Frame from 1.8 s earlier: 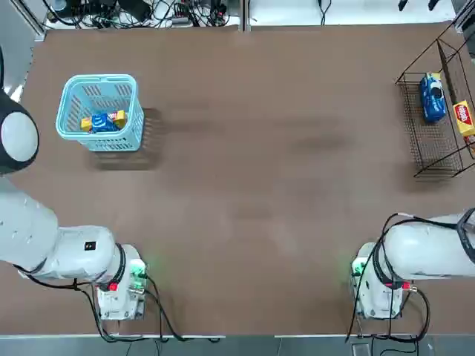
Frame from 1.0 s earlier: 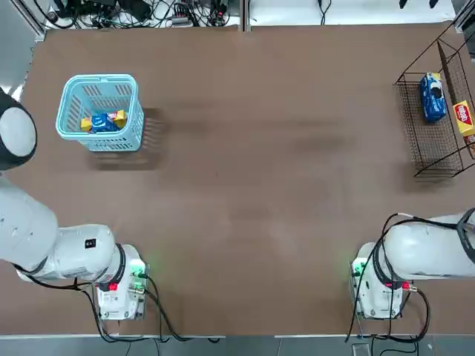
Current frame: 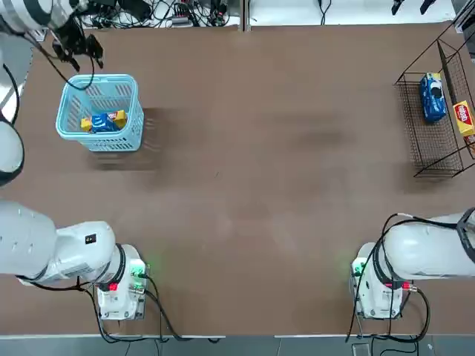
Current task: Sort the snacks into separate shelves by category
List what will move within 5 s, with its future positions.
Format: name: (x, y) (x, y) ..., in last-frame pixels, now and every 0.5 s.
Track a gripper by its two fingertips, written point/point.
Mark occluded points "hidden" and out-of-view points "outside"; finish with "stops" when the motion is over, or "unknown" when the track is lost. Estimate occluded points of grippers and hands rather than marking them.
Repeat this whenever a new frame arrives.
blue cookie box: (105, 128) (105, 128) (105, 128) (105, 128) (104, 127) (101, 123) (98, 120) (94, 93) (122, 67) (193, 76) (243, 105)
left gripper: (79, 71)/(102, 68) (81, 100)/(104, 96) (84, 119)/(106, 114) (85, 122)/(107, 117) (86, 124)/(107, 118) (84, 118)/(102, 112) (81, 113)/(98, 107) (75, 82)/(94, 77) (103, 52)/(124, 47) (179, 60)/(199, 57) (233, 94)/(252, 92)

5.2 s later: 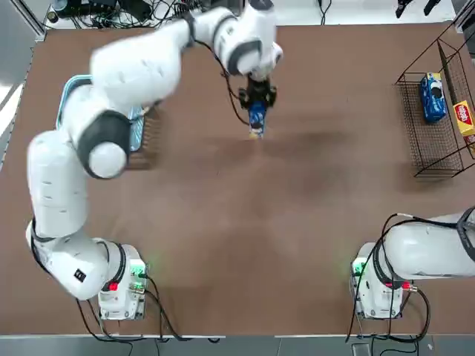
blue cookie box: (257, 119) (269, 133) stops
left gripper: (249, 111)/(266, 110) (262, 126)/(280, 126) (262, 132)/(283, 132) (240, 102)/(263, 100) (217, 72)/(243, 69) (168, 65)/(189, 56) (116, 73)/(134, 59) (93, 97)/(106, 76) (93, 116)/(102, 93) (99, 122)/(108, 99) (106, 127)/(114, 106)
right gripper: (398, 18)/(426, 16) (390, 19)/(417, 16) (386, 21)/(413, 17) (383, 22)/(410, 19) (379, 24)/(406, 21) (347, 28)/(373, 27) (300, 56)/(324, 55) (274, 85)/(298, 82) (267, 104)/(290, 101) (266, 112)/(289, 110) (264, 117)/(287, 114)

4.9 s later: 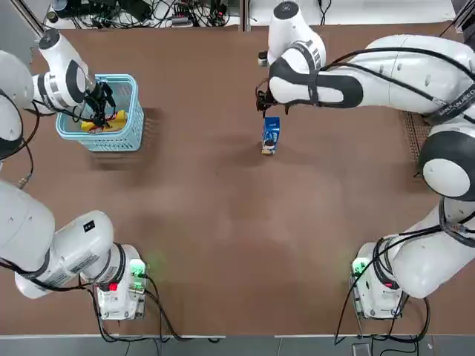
yellow wafer box: (105, 125) (105, 124) (105, 123) (104, 121) (93, 109) (85, 98) (84, 89) (87, 77) (94, 71) (101, 69) (105, 67)
left gripper: (105, 127)/(114, 105) (108, 128)/(115, 110) (110, 123)/(113, 113) (109, 122)/(112, 111) (99, 112)/(101, 101) (94, 100)/(96, 88) (92, 91)/(95, 79) (97, 80)/(99, 68) (103, 74)/(105, 62) (110, 72)/(112, 60) (114, 70)/(115, 58)
right gripper: (264, 117)/(287, 114) (265, 114)/(288, 111) (267, 110)/(289, 108) (267, 108)/(290, 105) (267, 113)/(289, 111) (263, 119)/(286, 116) (263, 122)/(285, 120) (263, 124)/(284, 121) stops

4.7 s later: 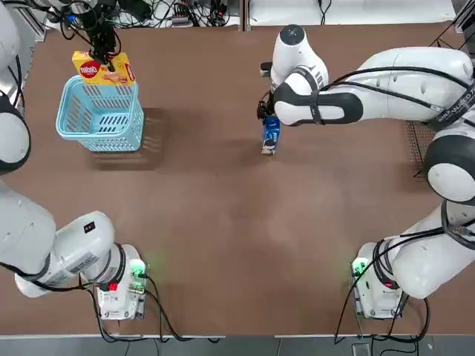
blue cookie box: (271, 135) (272, 135) (272, 134) (273, 134) (306, 125) (345, 112) (383, 99) (398, 102) (405, 105) (412, 106) (420, 105)
yellow wafer box: (104, 68) (105, 67) (106, 65) (108, 63) (121, 59) (154, 61) (193, 67) (223, 82) (257, 115) (268, 120) (271, 122)
left gripper: (113, 71)/(114, 59) (114, 69)/(115, 57) (115, 67)/(116, 55) (117, 65)/(117, 53) (130, 61)/(130, 50) (163, 63)/(162, 51) (203, 70)/(202, 58) (232, 85)/(232, 73) (264, 121)/(266, 110) (275, 127)/(276, 116) (278, 129)/(277, 119)
right gripper: (264, 125)/(281, 124) (265, 124)/(282, 124) (267, 124)/(283, 123) (268, 123)/(284, 123) (297, 111)/(315, 109) (334, 98)/(352, 95) (371, 88)/(387, 82) (385, 96)/(402, 88) (392, 98)/(408, 90) (399, 100)/(415, 93) (406, 100)/(423, 93)

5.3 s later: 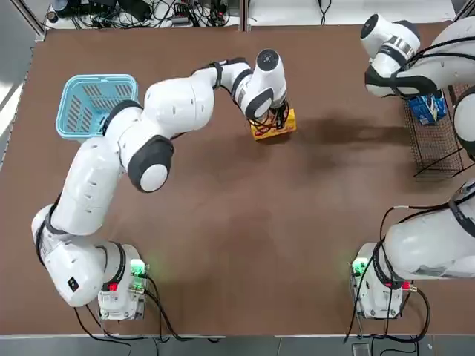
blue cookie box: (422, 105) (421, 112) (421, 116) (422, 118) (424, 120) (432, 122) stops
yellow wafer box: (272, 125) (274, 131) stops
left gripper: (280, 129)/(278, 119) (281, 137)/(279, 126) (281, 141)/(280, 130) (281, 141)/(280, 128) (281, 140)/(280, 126) (279, 145)/(280, 121) (278, 125)/(279, 105) (230, 70)/(232, 52) (181, 54)/(187, 38) (132, 38)/(142, 24) (83, 22)/(96, 10)
right gripper: (409, 100)/(425, 93) (409, 107)/(426, 100) (410, 112)/(426, 105) (411, 115)/(425, 107) (412, 118)/(424, 108) (410, 122)/(425, 105) (402, 106)/(416, 90) (387, 100)/(393, 82) (376, 87)/(387, 76) (365, 74)/(380, 69) (354, 61)/(374, 63)

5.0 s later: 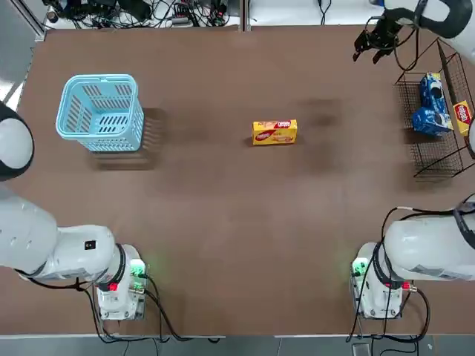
left gripper: (83, 22)/(96, 10) (82, 20)/(99, 9) (82, 19)/(100, 9) (85, 19)/(103, 9) (86, 19)/(105, 10) (86, 19)/(105, 10) (88, 20)/(107, 10) stops
right gripper: (354, 61)/(374, 63) (348, 39)/(369, 48) (333, 25)/(352, 47) (322, 35)/(333, 62) (318, 51)/(323, 79) (313, 70)/(317, 96) (315, 74)/(318, 99) (315, 80)/(318, 105) (312, 93)/(315, 117) (309, 102)/(312, 124) (307, 104)/(309, 126)

